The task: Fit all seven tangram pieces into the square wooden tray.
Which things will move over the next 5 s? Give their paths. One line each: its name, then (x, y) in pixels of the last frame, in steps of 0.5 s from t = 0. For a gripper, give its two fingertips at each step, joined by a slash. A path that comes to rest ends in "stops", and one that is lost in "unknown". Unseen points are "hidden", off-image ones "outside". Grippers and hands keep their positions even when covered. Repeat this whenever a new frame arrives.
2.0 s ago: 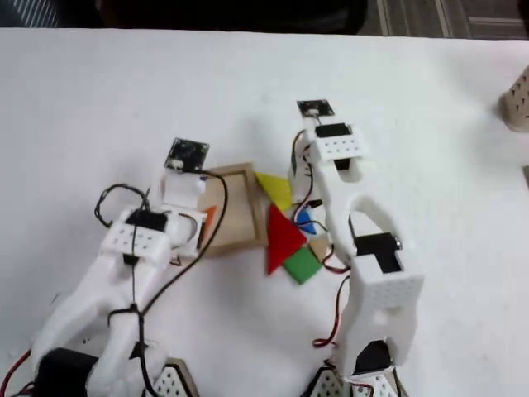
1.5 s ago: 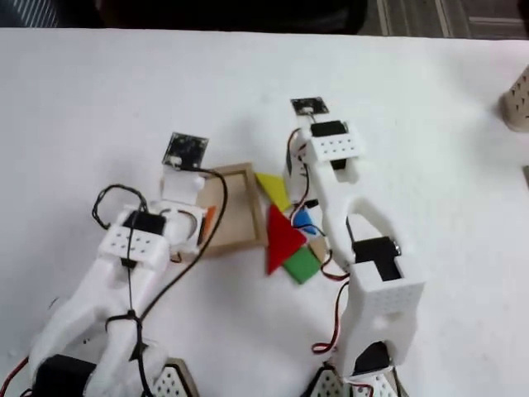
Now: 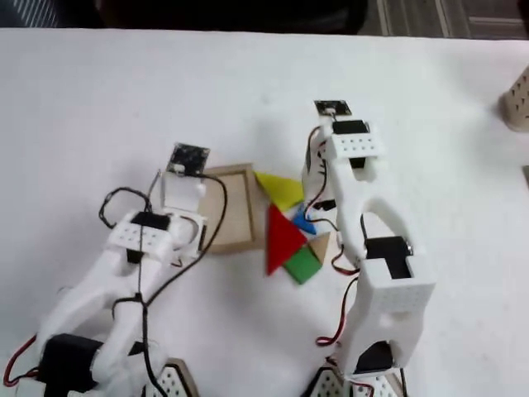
left gripper: (184, 218)/(192, 219) (161, 213)/(170, 214) (139, 208)/(147, 208) (117, 203)/(126, 203) (115, 198)/(123, 198) stops
right gripper: (318, 198)/(328, 198) (320, 195)/(330, 194) (319, 195)/(329, 194) (312, 209)/(325, 208) (308, 219)/(325, 216) (306, 222)/(327, 219) (303, 220)/(327, 214) (293, 219)/(320, 213) (288, 220)/(316, 213) (286, 222)/(315, 214) (290, 224)/(316, 213)

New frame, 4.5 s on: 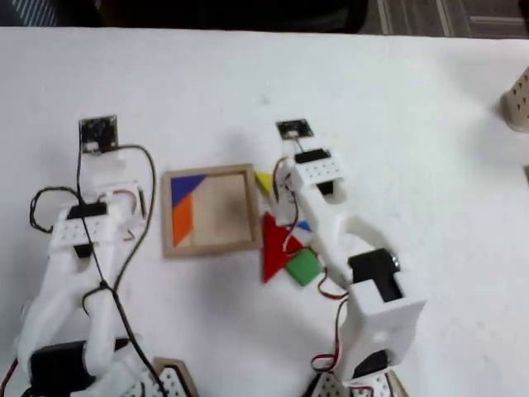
small blue triangle: (303, 221) (304, 221) (305, 221) (305, 220) (303, 218) (302, 217) (301, 216) (272, 216) (244, 215) (226, 211) (229, 206)
right gripper: (286, 222)/(315, 214) (290, 224)/(316, 213) (293, 226)/(316, 212) (296, 227)/(316, 212) (294, 222)/(313, 214) (293, 217)/(312, 211) (293, 212)/(311, 208) (264, 213)/(282, 207) (235, 215)/(252, 206) (218, 200)/(237, 189) (231, 185)/(254, 176)

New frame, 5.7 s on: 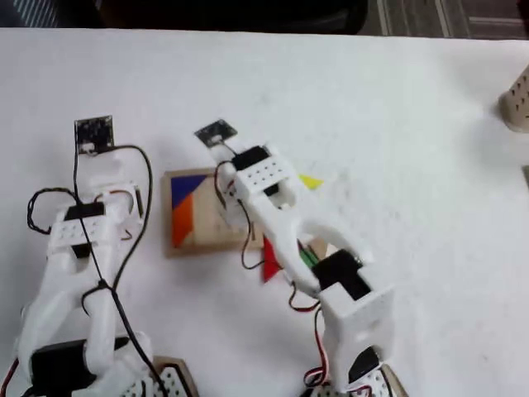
left gripper: (112, 198)/(121, 198) (150, 204)/(159, 204) (217, 212)/(226, 214) (222, 208)/(230, 209) (195, 199)/(204, 199) (207, 204)/(216, 204) (226, 201)/(234, 201) (205, 202)/(213, 201) (205, 195)/(213, 194) (207, 195)/(215, 194) (203, 194)/(211, 193)
right gripper: (233, 224)/(254, 213) (269, 207)/(291, 199) (294, 201)/(317, 195) stops

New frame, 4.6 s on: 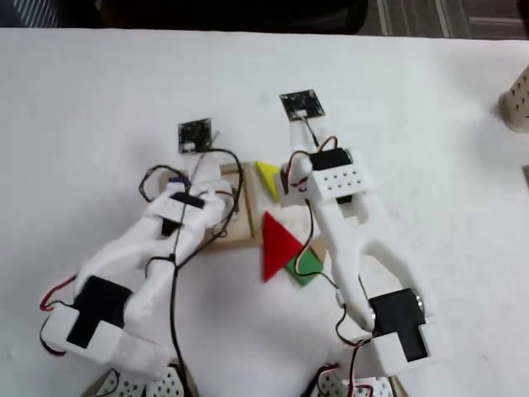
left gripper: (207, 195)/(216, 194) (202, 193)/(210, 192) (196, 191)/(204, 191) (190, 189)/(198, 189) (195, 204)/(203, 204) (198, 214)/(206, 215) (194, 211)/(202, 212) (186, 208)/(194, 209) (172, 207)/(180, 207) (160, 206)/(168, 206) (158, 204)/(166, 203)
right gripper: (294, 201)/(317, 195) (294, 201)/(317, 195) (294, 201)/(317, 195) (294, 201)/(317, 195) (294, 201)/(317, 195) (294, 201)/(317, 195) (294, 201)/(317, 195) (294, 201)/(317, 195) (294, 222)/(317, 215) (293, 262)/(317, 250) (290, 277)/(318, 260)

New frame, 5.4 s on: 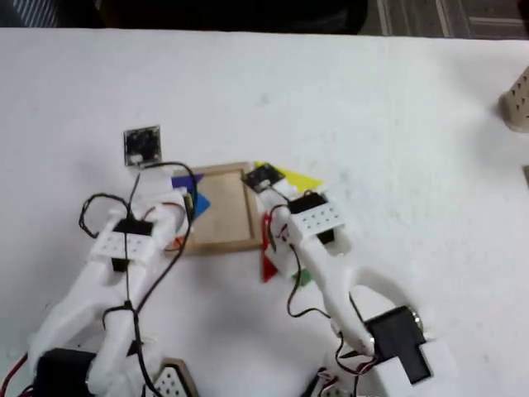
green square: (304, 266) (304, 266) hidden hidden hidden hidden hidden hidden hidden (221, 192) (221, 192)
left gripper: (158, 204)/(166, 203) (154, 204)/(162, 203) (154, 204)/(162, 203) (154, 204)/(162, 203) (148, 202)/(156, 201) (141, 200)/(149, 198) (135, 198)/(144, 197) (133, 198)/(141, 196) (130, 197)/(139, 196) (160, 207)/(168, 207) (220, 222)/(228, 224)
right gripper: (288, 273)/(318, 256) (288, 274)/(317, 257) (288, 280)/(315, 263) (287, 286)/(312, 269) (273, 263)/(297, 245) (256, 234)/(279, 215) (245, 212)/(268, 194) (244, 202)/(268, 186) (244, 193)/(268, 179) (251, 187)/(276, 176) (267, 189)/(289, 180)

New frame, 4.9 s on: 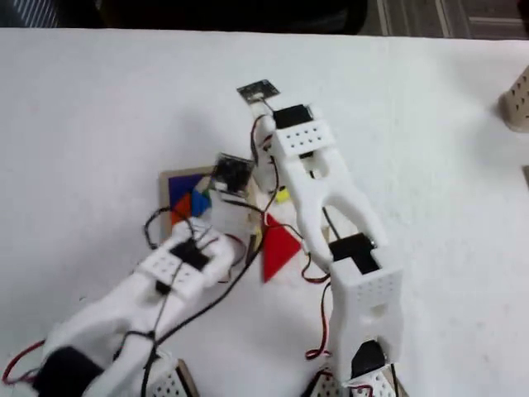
green square: (221, 192) hidden (217, 187) (217, 187) hidden hidden hidden hidden (206, 186) stops
left gripper: (221, 227)/(229, 229) (217, 203)/(225, 203) (203, 195)/(211, 196) (197, 193)/(205, 194) (213, 191)/(222, 192) (215, 187)/(224, 188) (202, 183)/(210, 184) (195, 197)/(204, 197) (193, 211)/(201, 212) (186, 208)/(194, 208) (194, 208)/(202, 209)

